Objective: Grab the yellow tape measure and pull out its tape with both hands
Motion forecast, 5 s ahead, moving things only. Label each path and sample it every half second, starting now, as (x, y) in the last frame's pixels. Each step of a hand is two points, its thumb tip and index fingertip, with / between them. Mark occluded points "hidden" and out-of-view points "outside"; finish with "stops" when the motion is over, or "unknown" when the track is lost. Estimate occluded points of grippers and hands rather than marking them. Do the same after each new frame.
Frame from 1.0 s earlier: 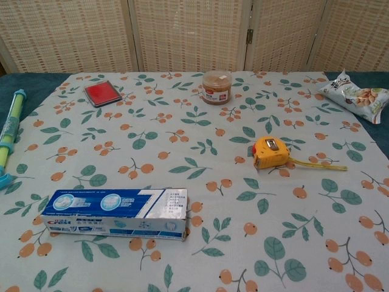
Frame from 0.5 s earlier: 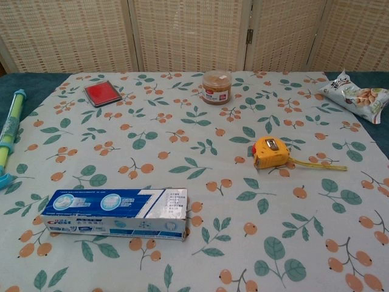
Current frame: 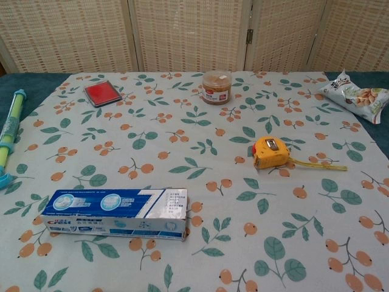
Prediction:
yellow tape measure: (271, 153) (271, 153) (271, 153) (271, 153) (271, 153) (263, 130) (229, 111) (187, 97) (166, 91) (164, 93) (164, 95)
left robot hand: outside outside outside outside outside outside (69, 83)/(86, 30) (105, 82)/(120, 24) (146, 85)/(158, 22) (154, 84)/(164, 23) (154, 82)/(162, 23)
right robot hand: outside (367, 148)/(330, 96) (303, 161)/(267, 120) (288, 164)/(254, 128) (278, 167)/(252, 141) (268, 145)/(247, 117) (230, 126)/(219, 95) (185, 111)/(183, 79) (162, 105)/(164, 74) (160, 107)/(162, 76) (160, 109)/(162, 78)

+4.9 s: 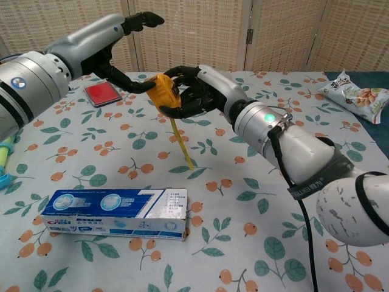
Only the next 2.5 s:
yellow tape measure: (163, 94) (165, 96) (165, 96) (167, 94) (194, 100) (256, 105)
left robot hand: (155, 84)/(163, 22) (150, 72)/(158, 26) (148, 71)/(150, 58) (144, 67)/(141, 61) (116, 50)/(113, 45) (54, 25)/(50, 20)
right robot hand: (159, 108)/(161, 77) (163, 109)/(164, 78) (162, 110)/(163, 79) (165, 108)/(166, 77) (194, 114)/(190, 84) (257, 119)/(246, 89)

